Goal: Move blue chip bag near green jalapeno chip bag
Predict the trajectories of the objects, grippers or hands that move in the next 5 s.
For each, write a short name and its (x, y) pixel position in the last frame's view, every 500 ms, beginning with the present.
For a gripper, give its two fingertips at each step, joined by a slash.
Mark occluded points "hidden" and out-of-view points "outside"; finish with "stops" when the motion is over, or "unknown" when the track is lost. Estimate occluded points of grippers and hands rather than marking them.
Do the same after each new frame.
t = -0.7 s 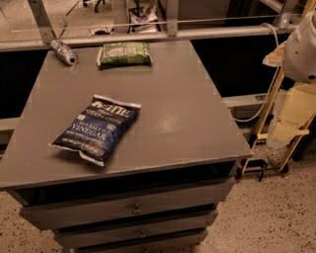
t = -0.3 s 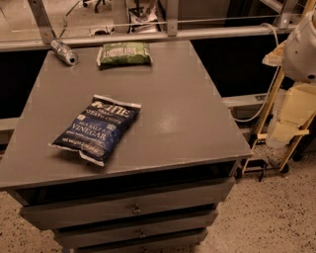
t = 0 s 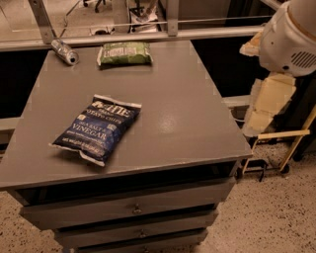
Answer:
blue chip bag: (97, 128) (97, 128) (97, 128) (97, 128) (95, 128) (91, 127) (100, 122) (121, 107) (135, 93) (141, 83) (155, 67)
robot gripper: (249, 133)/(241, 51) (195, 125)/(187, 49) (157, 129)/(154, 59) (127, 141)/(130, 75) (111, 142)/(115, 95) (103, 138)/(108, 112) (114, 124)/(117, 108) (137, 100)/(138, 92) (151, 84)/(152, 77) (156, 76)/(158, 67) (168, 61)/(169, 52)

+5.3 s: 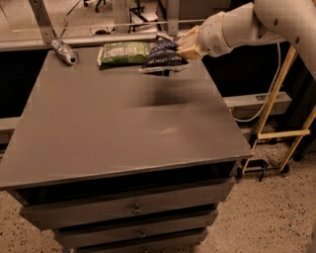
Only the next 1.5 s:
blue chip bag: (164, 57) (163, 53) (162, 57) (161, 66)
robot gripper: (177, 52)/(177, 43) (176, 48)/(176, 39) (173, 54)/(181, 31) (170, 66)/(189, 22)

